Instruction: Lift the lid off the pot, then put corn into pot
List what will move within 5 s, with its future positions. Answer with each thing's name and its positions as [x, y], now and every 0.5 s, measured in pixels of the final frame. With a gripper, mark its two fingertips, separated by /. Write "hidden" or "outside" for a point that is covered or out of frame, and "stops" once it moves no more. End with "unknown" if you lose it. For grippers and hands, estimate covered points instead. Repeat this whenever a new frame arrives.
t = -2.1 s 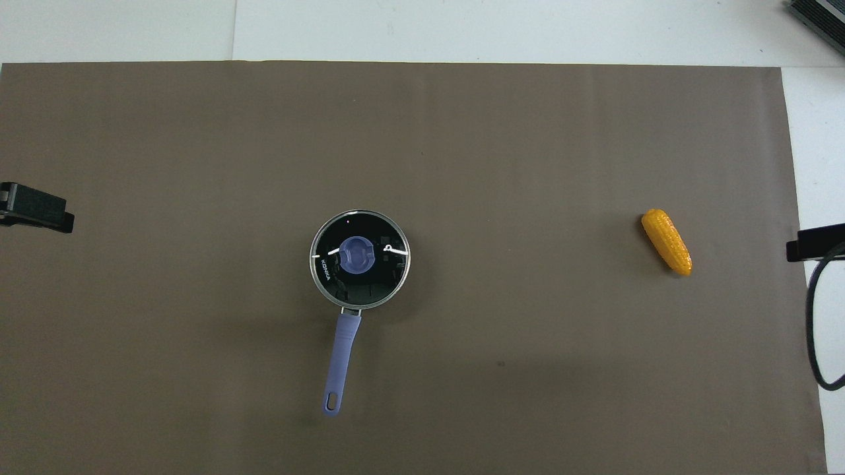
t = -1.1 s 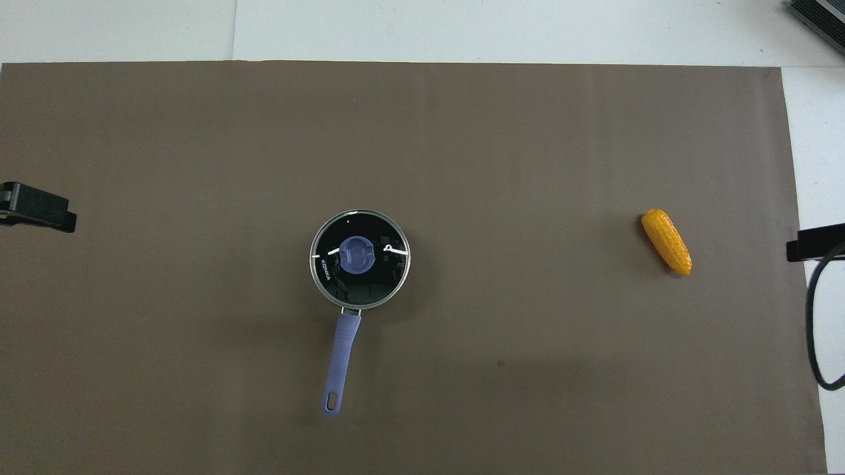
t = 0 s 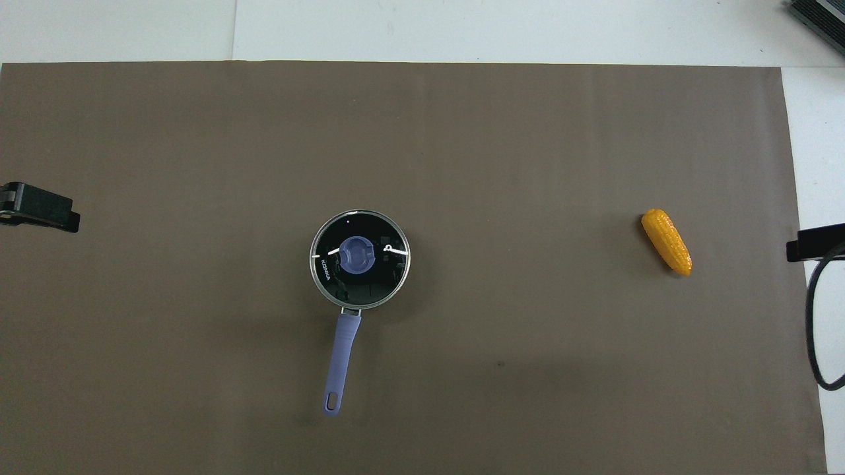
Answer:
glass lid with blue knob: [359, 259] [359, 259] [359, 259] [359, 259] [359, 259] [359, 259] [359, 259] [359, 259] [359, 258] [357, 252] [337, 237]
robot's left gripper: [69, 222]/outside [111, 228]/[33, 223] [184, 231]/[112, 224] [259, 235]/[193, 229] [331, 245]/[273, 244] [384, 251]/[330, 253] [385, 256]/[333, 259] [381, 255]/[330, 259] [372, 254]/[338, 257] [373, 250]/[341, 253] [360, 235]/[326, 238]

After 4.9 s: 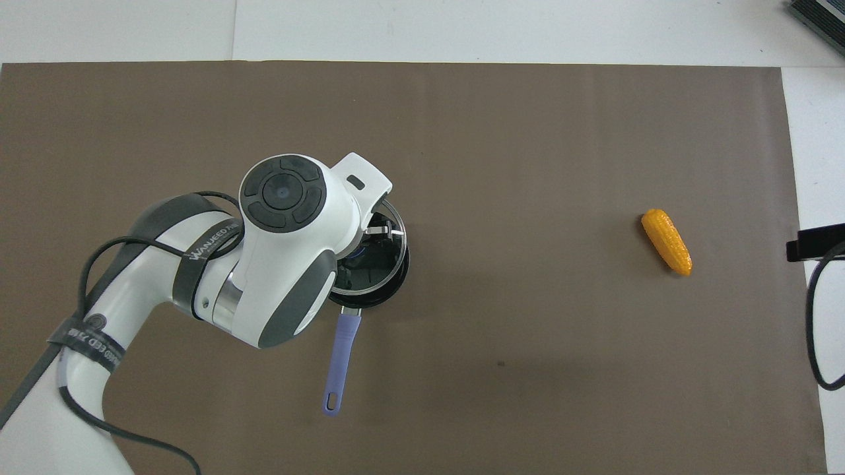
glass lid with blue knob: [354, 244] [290, 219] [216, 216] [154, 226] [139, 240] [146, 248] stops
robot's left gripper: [368, 241]/[335, 244] [312, 216]/[277, 218] [211, 209]/[176, 205] [140, 226]/[109, 218] [140, 238]/[111, 231] [149, 250]/[122, 243] [153, 215]/[102, 209] [145, 191]/[87, 192] [112, 197]/[46, 199] [94, 206]/[24, 209] [73, 220]/outside
robot's right gripper: outside/[794, 251] outside/[794, 251] outside/[794, 251] outside/[794, 251] outside/[794, 251] outside/[794, 251] [833, 215]/[759, 226] [743, 202]/[692, 221] [710, 223]/[669, 243] [698, 230]/[659, 250] [683, 234]/[660, 246]

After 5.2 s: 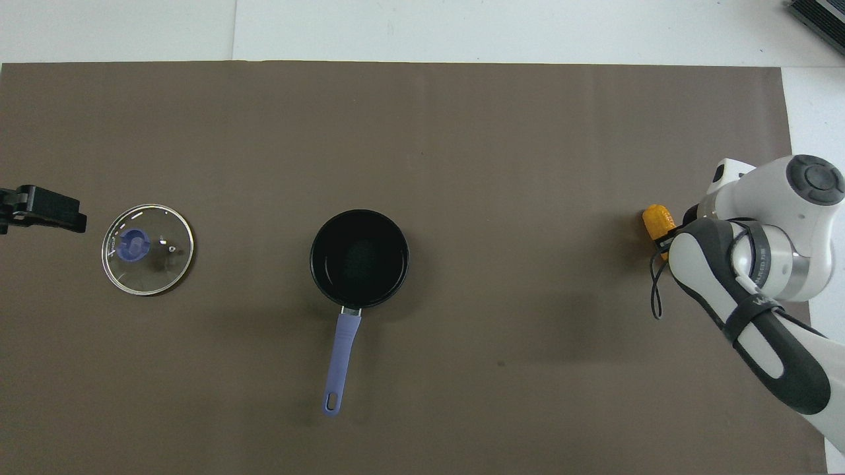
yellow corn cob: [665, 237] [668, 224] [643, 223] [561, 228] [504, 241] [431, 257] [376, 254] [362, 248] [363, 254] [368, 259] [364, 261]
robot's left gripper: [75, 222]/outside [74, 234]/outside [62, 235]/outside stops
robot's right gripper: [672, 236]/[657, 243] [673, 221]/[657, 228] [663, 219]/[644, 223] [562, 231]/[541, 233] [475, 254]/[453, 253] [395, 258]/[374, 254] [375, 243]/[356, 239] [371, 254]/[352, 249] [374, 262]/[354, 257] [392, 258]/[343, 246] [484, 190]/[429, 176]

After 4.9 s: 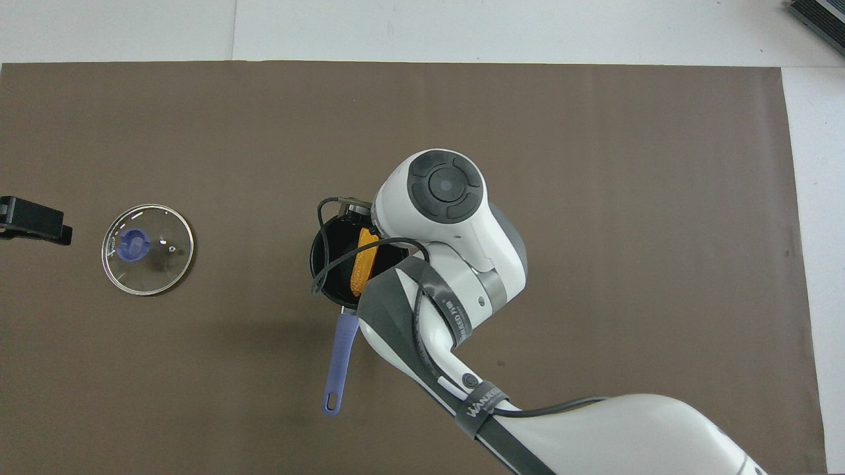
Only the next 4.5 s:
robot's right gripper: [465, 198]/[411, 183] [589, 159]/[532, 150] [670, 175]/[602, 166] [756, 224]/[675, 211] outside/[819, 243] outside/[789, 238] outside/[788, 237] outside/[783, 241] stops

